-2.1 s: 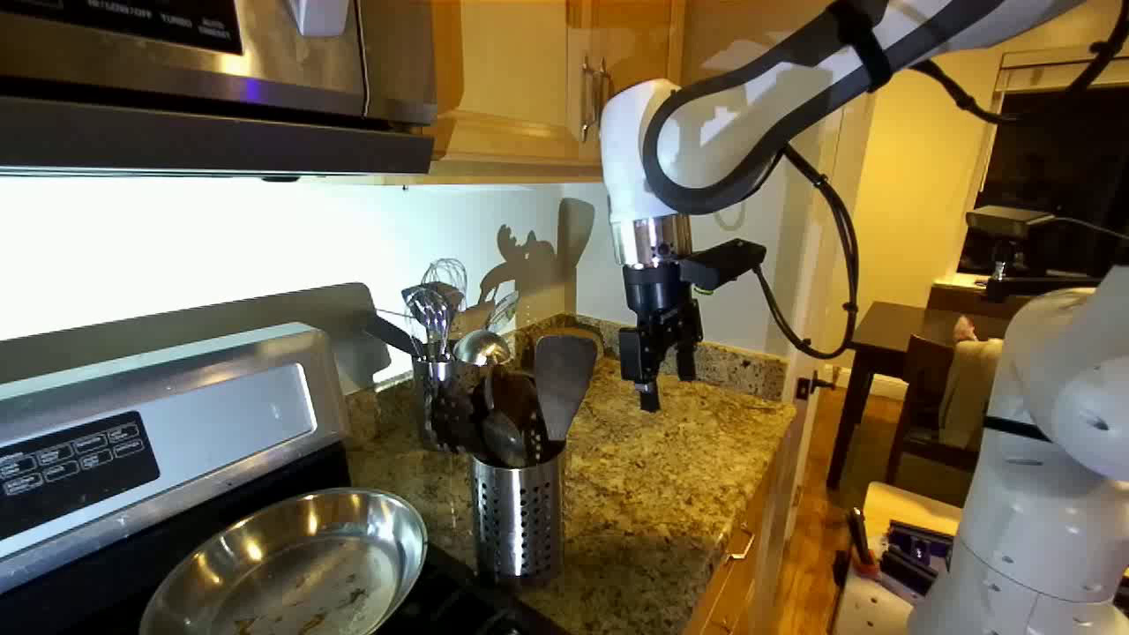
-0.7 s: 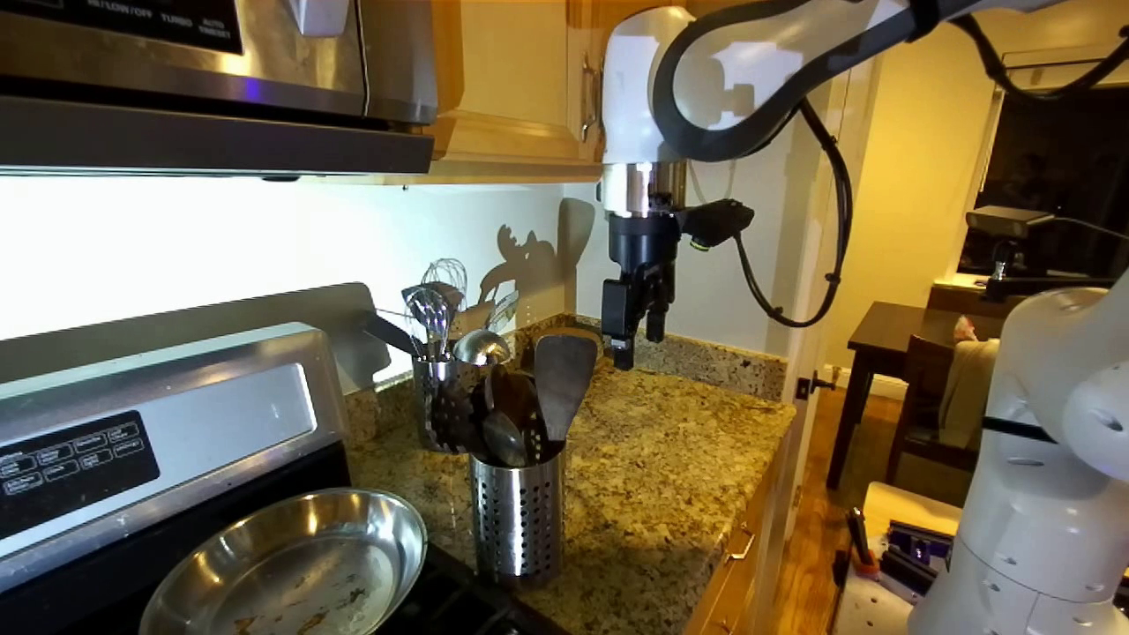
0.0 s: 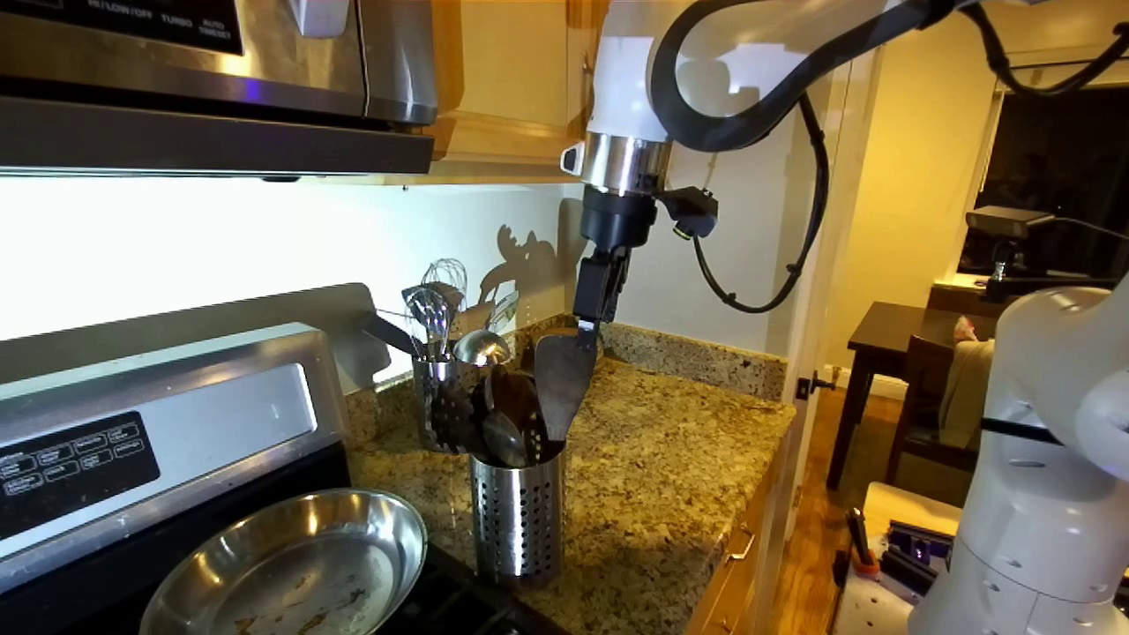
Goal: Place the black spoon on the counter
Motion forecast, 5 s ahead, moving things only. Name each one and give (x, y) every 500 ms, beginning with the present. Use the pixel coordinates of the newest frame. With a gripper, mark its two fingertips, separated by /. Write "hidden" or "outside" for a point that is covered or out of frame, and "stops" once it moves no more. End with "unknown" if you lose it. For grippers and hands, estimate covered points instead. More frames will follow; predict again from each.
black spatula: (554, 416) (555, 417) (555, 419) (556, 420) (555, 413) (554, 377) (557, 293) (582, 212) (623, 168) (652, 203) (651, 295)
gripper: (603, 318)/(585, 345) (580, 336)/(569, 364) (568, 364)/(564, 381) (562, 370)/(562, 373) (562, 369)/(562, 372) (554, 330)/(553, 333) (552, 247)/(551, 250) (585, 155)/(584, 157) (626, 111)/(625, 112) (649, 142)/(647, 143) (640, 240)/(638, 240)

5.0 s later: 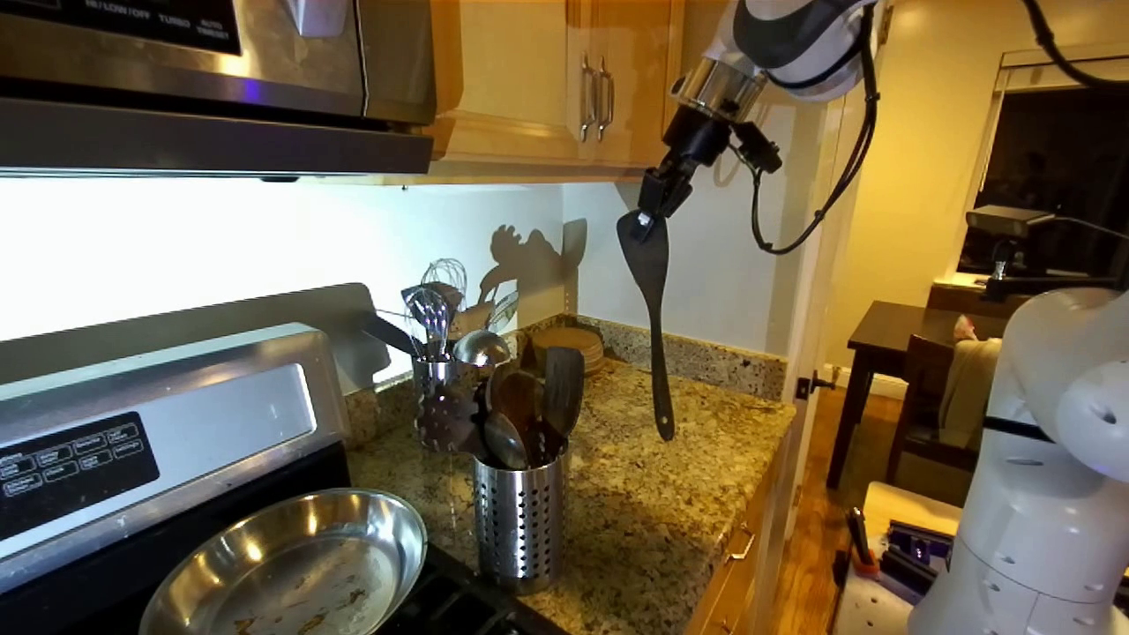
black spatula: (651, 295) (630, 346) (629, 393) (634, 428) (644, 454) (646, 459) (645, 460) (642, 461) (642, 462) (635, 482) (628, 501)
gripper: (640, 240)/(638, 240) (624, 290)/(622, 289) (630, 343)/(628, 342) (640, 380)/(638, 379) (649, 405)/(647, 404) (647, 410)/(645, 409) (645, 410)/(643, 409) (642, 411)/(640, 410) (641, 412)/(639, 411) (647, 414)/(635, 409) (659, 418)/(632, 407)

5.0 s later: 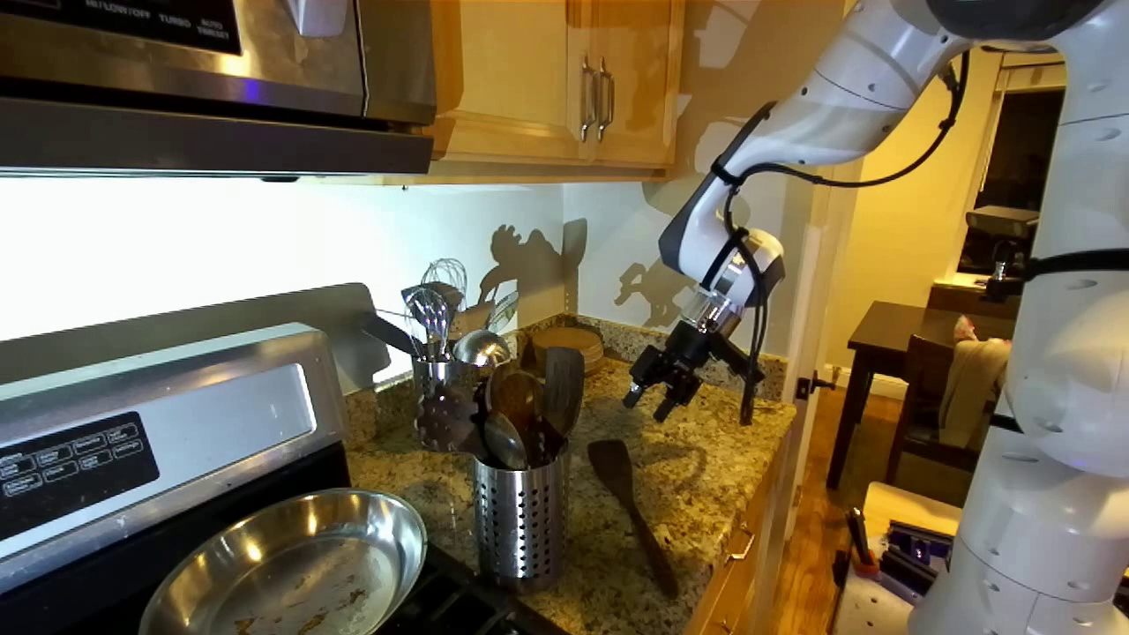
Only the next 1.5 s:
gripper: (659, 418)/(632, 407) (661, 421)/(628, 411) (675, 393)/(637, 391) (688, 350)/(652, 359)

